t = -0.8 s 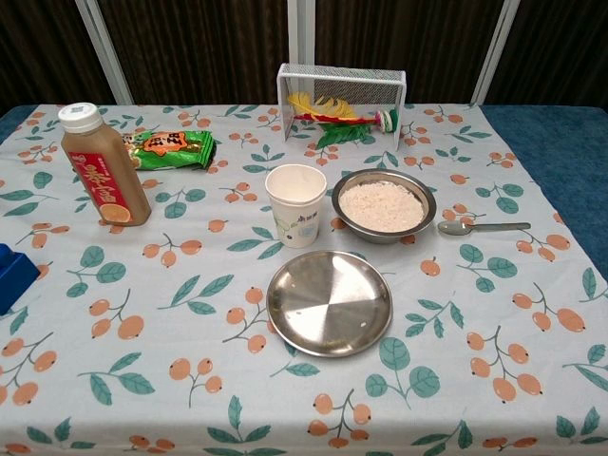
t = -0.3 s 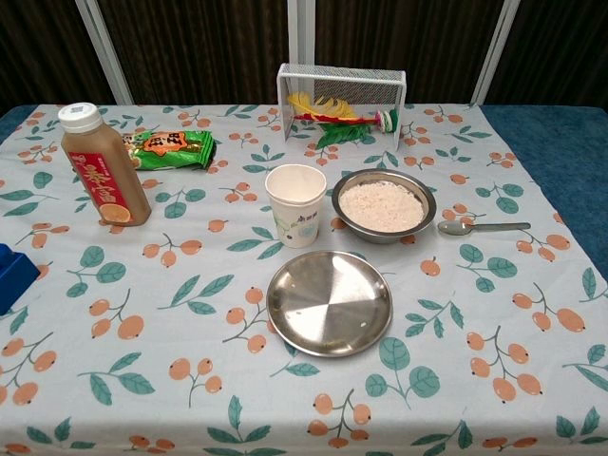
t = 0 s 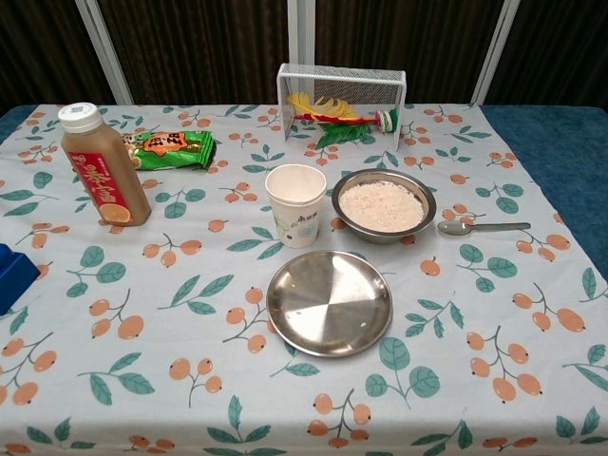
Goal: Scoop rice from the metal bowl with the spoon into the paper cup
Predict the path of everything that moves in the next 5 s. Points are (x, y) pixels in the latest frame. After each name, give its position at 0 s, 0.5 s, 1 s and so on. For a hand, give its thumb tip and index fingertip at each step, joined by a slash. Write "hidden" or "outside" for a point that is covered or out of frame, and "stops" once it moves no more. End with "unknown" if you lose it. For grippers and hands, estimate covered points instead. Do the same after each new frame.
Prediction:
metal spoon: (478, 227) (478, 227) (478, 227) (478, 227) (477, 228) (475, 228) (482, 204) (480, 176) (432, 183) (405, 194) (399, 198)
five-fingered robot hand: outside (518, 218)/(498, 191) (506, 227)/(492, 211) (501, 232)/(488, 218) (499, 233)/(486, 221) (495, 235)/(485, 224) (508, 208)/(497, 199) (510, 174)/(498, 169) (461, 174)/(448, 172) (429, 180)/(417, 179) (416, 194)/(405, 190)

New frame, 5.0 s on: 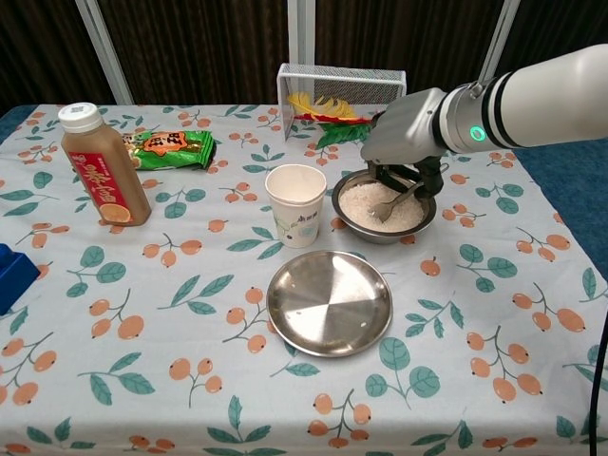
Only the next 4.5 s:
metal spoon: (399, 198) (408, 187) (371, 167) (338, 151) (318, 153) (298, 153) (305, 149) (320, 151) (328, 215) (329, 283)
five-fingered robot hand: (416, 194)/(405, 190) (435, 183)/(424, 178) (400, 162)/(387, 156) (367, 143)/(354, 137) (344, 135)/(329, 131) (320, 131)/(305, 127) (328, 129)/(313, 124) (352, 131)/(334, 127) (355, 209)/(340, 200) (351, 271)/(336, 263)

